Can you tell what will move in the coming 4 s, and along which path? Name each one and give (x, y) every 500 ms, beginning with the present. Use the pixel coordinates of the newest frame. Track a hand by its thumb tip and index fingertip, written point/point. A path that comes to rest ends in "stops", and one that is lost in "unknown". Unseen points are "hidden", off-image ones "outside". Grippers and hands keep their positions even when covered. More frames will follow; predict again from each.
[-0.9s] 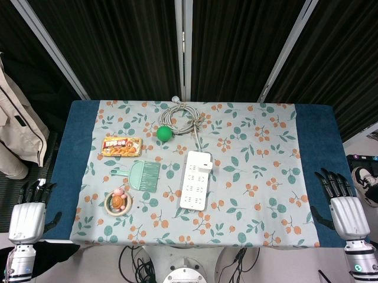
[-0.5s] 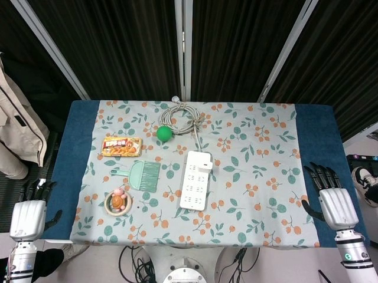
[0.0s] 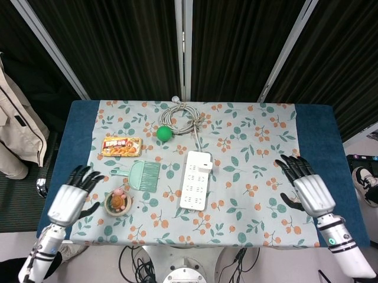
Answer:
white charger plug: (205, 166) (205, 166) (205, 166) (205, 166) (205, 166) (206, 166) (207, 165) (210, 163) (229, 159)
left robot hand: (99, 203)/(104, 176) (161, 211)/(179, 192) (180, 212)/(199, 196) (181, 215)/(199, 199) (182, 216)/(200, 200) (182, 215)/(200, 199) (182, 214)/(201, 199) (182, 214)/(201, 199) (179, 207)/(195, 189)
right robot hand: (281, 194)/(275, 160) (230, 178)/(214, 150) (208, 173)/(189, 150) (206, 175)/(188, 154) (205, 175)/(190, 160) (203, 173)/(195, 165) (204, 172)/(198, 167) (207, 169)/(201, 164) (227, 165)/(221, 158)

